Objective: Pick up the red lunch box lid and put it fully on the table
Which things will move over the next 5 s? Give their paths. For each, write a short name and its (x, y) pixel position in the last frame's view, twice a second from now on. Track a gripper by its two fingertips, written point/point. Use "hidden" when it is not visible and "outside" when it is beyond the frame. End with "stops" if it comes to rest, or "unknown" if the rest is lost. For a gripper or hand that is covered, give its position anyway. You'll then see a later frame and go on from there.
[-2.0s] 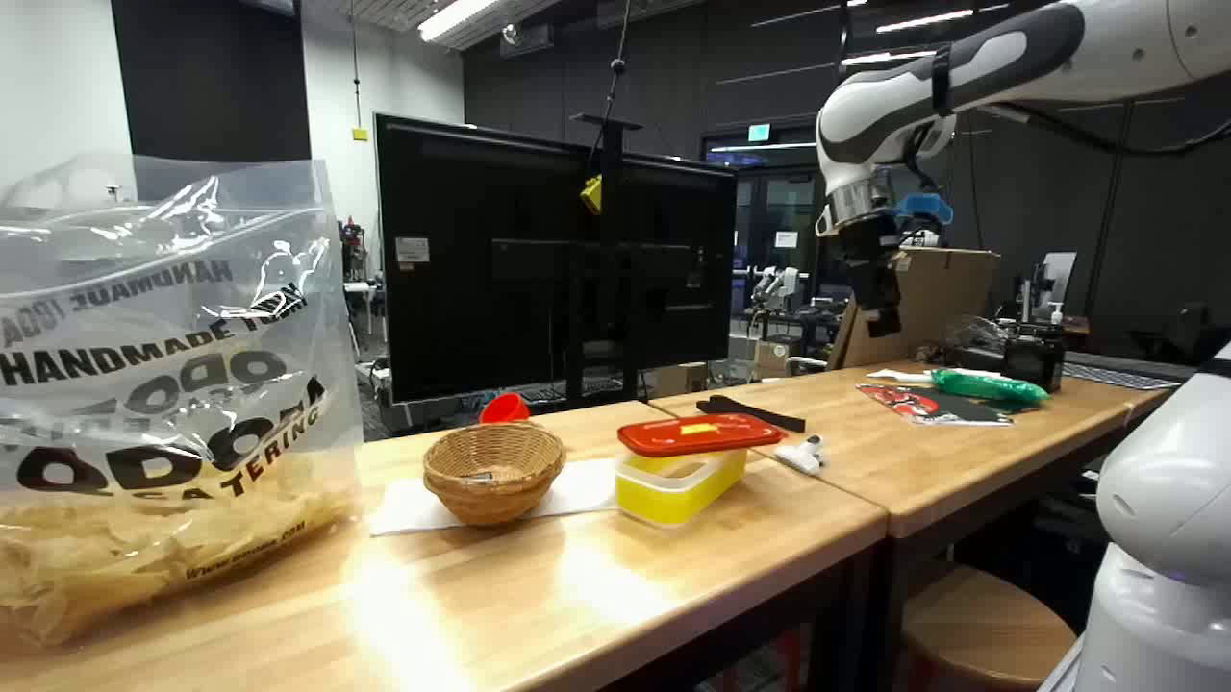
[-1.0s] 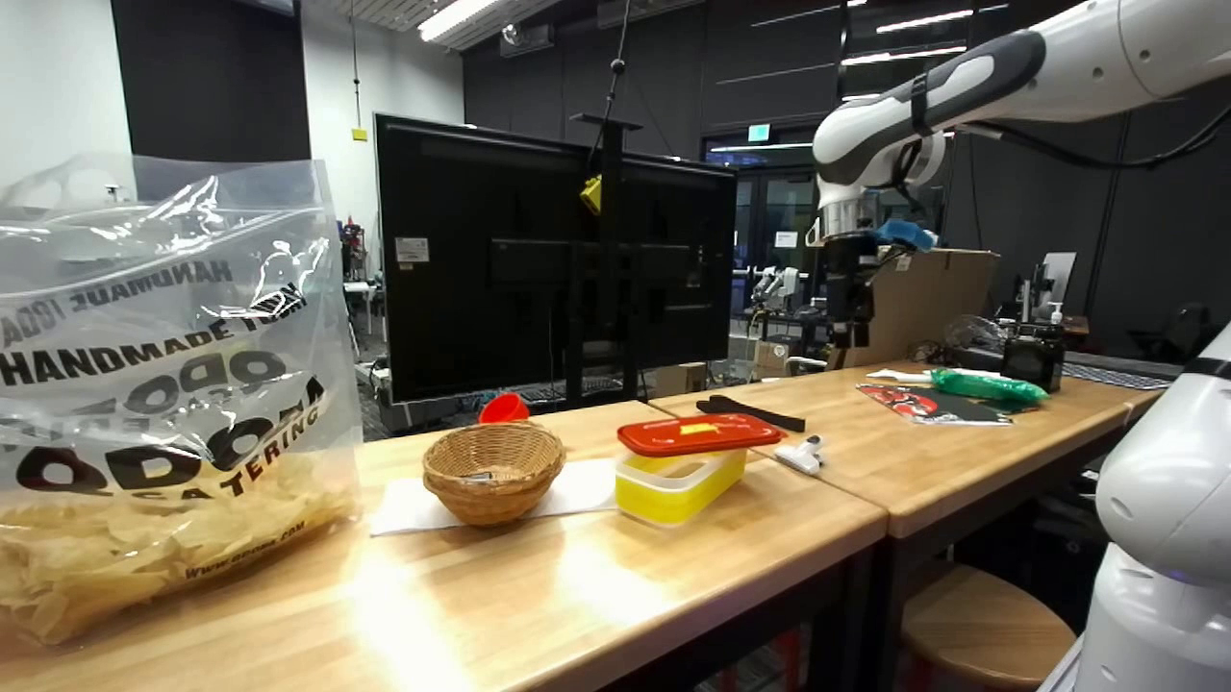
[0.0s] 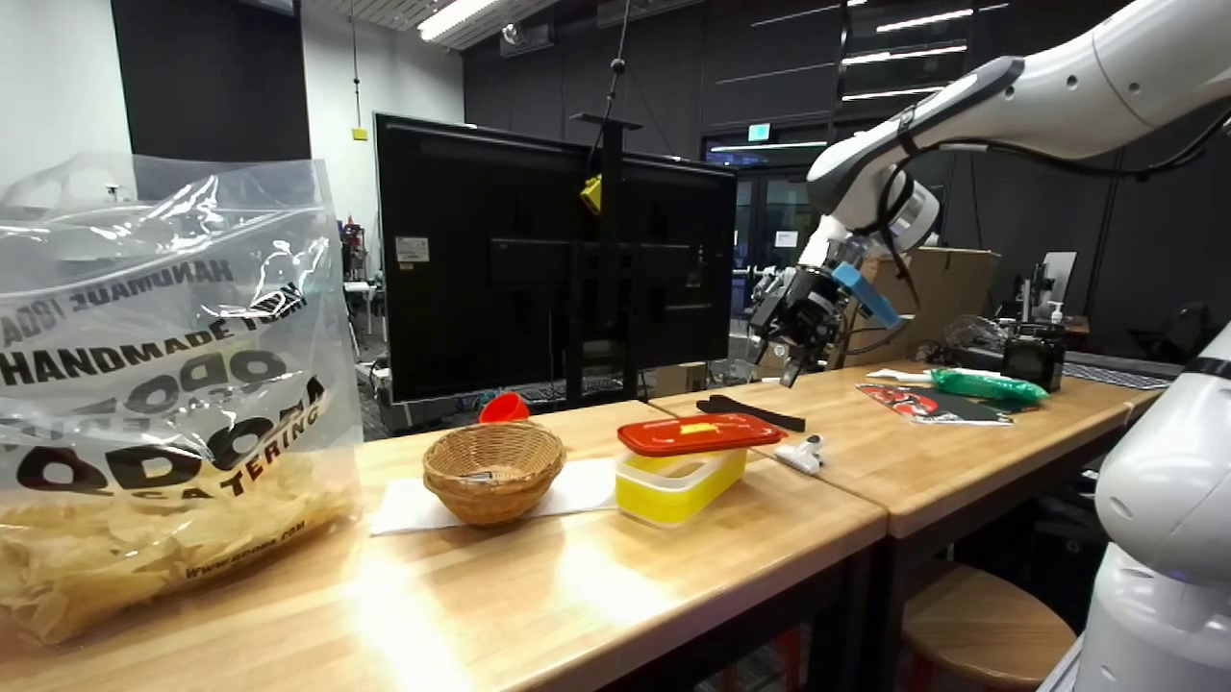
red lunch box lid: (700, 432) (700, 432) (700, 432) (700, 432) (700, 432) (700, 432) (700, 432) (699, 433) (695, 432) (692, 421) (688, 410)
gripper: (783, 385)/(753, 364) (800, 399)/(771, 376) (788, 405)/(773, 376) (776, 422)/(762, 387) (773, 419)/(754, 385) (783, 419)/(762, 384) (781, 434)/(760, 399) (775, 441)/(755, 410) (764, 435)/(756, 423) (759, 425)/(755, 417) (754, 399)/(750, 391)

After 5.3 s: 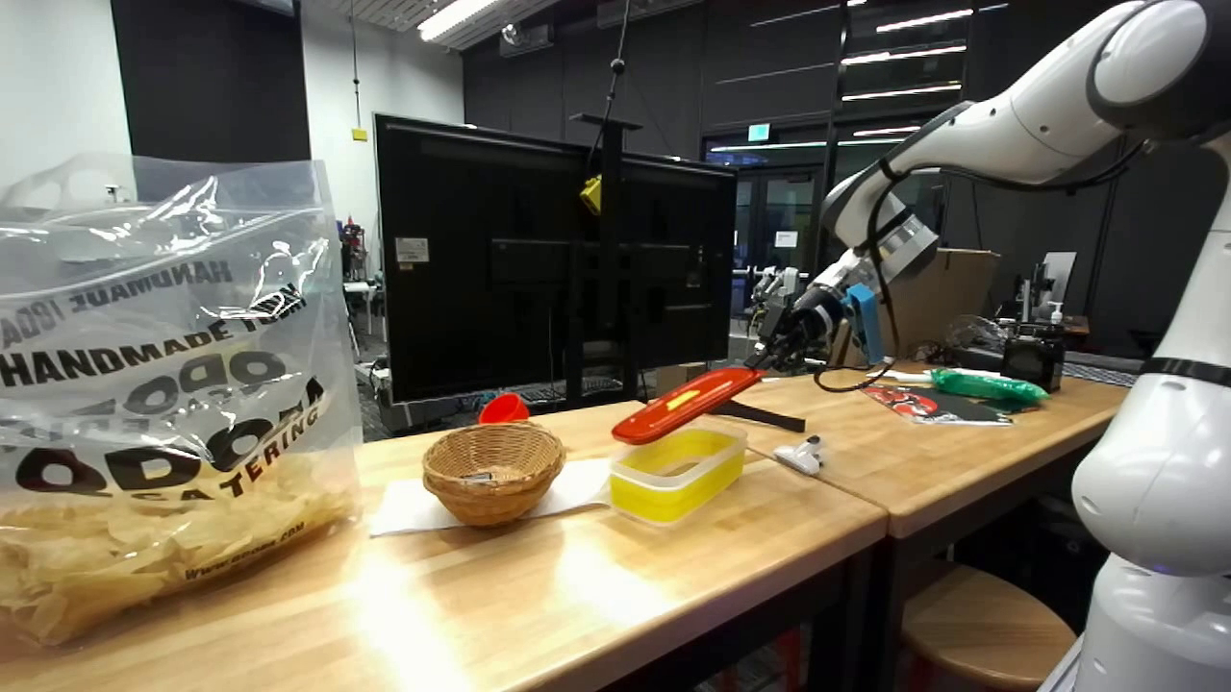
red lunch box lid: (687, 404) (671, 416) (655, 428) stops
gripper: (751, 374)/(748, 365) (755, 338)/(754, 328) (762, 366)/(757, 358) (773, 396)/(764, 391) (806, 396)/(795, 394) (812, 405)/(791, 403) (828, 397)/(776, 393) (828, 384)/(767, 379) stops

